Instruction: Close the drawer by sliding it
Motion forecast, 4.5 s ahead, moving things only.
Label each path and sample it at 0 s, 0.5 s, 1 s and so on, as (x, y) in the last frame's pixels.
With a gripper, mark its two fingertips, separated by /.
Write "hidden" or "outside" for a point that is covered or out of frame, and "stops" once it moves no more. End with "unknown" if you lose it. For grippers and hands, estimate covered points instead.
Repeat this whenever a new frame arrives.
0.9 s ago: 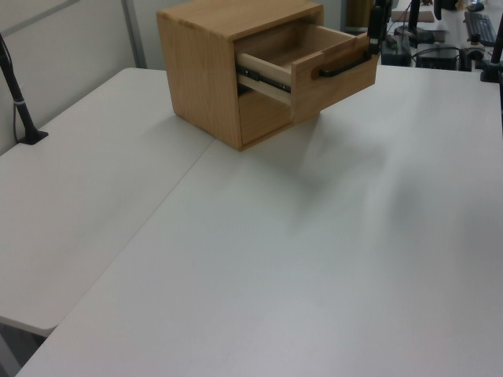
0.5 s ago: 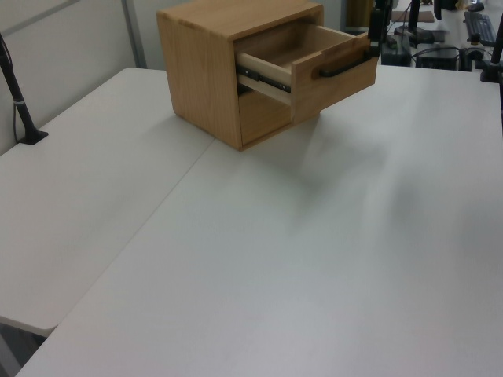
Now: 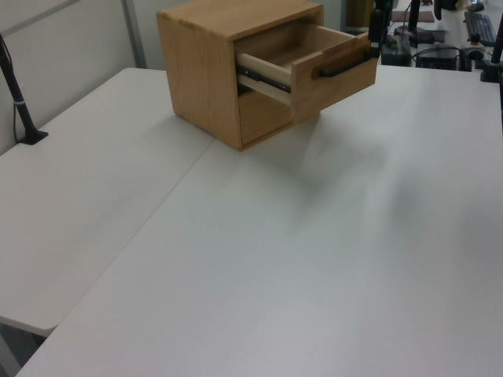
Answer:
wooden drawer with black handle: (310, 69) (310, 69) (310, 69) (309, 69) (289, 61) (271, 52) (264, 49) stops
gripper: (382, 44)/(375, 57) (382, 45)/(375, 58) (376, 55)/(370, 65) (345, 80)/(342, 81) (322, 78)/(319, 79) (303, 63)/(301, 63) (295, 54)/(293, 54) (300, 50)/(298, 50) (341, 51)/(339, 52) (370, 53)/(352, 63)

